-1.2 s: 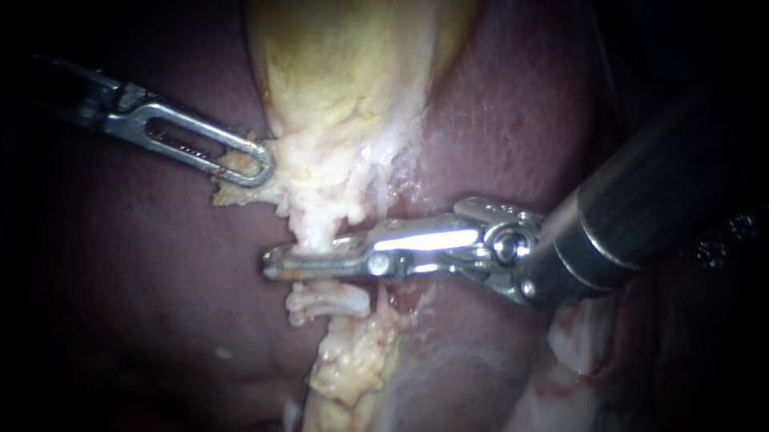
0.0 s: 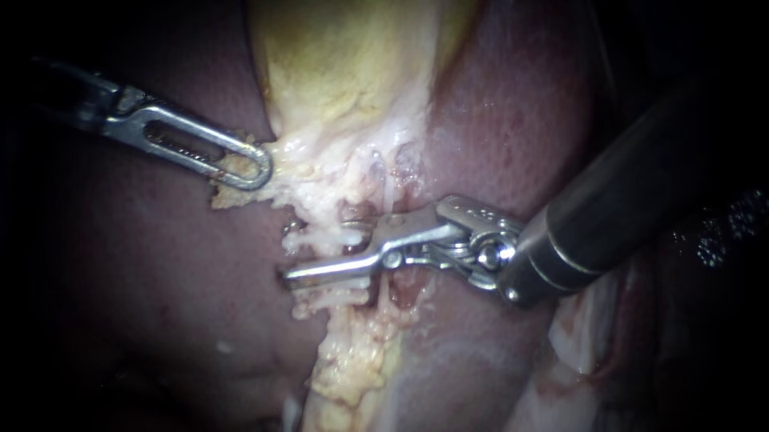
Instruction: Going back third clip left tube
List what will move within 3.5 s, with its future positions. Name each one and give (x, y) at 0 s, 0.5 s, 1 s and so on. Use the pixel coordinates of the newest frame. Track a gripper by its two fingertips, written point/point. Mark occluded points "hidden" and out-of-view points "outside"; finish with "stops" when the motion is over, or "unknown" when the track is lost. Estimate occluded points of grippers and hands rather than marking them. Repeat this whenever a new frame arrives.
right gripper: (285, 277)/(286, 227) (319, 275)/(325, 225) (342, 278)/(343, 227) (326, 287)/(333, 230) (351, 294)/(353, 230) (388, 300)/(383, 230) (426, 301)/(416, 226) (458, 287)/(452, 211)

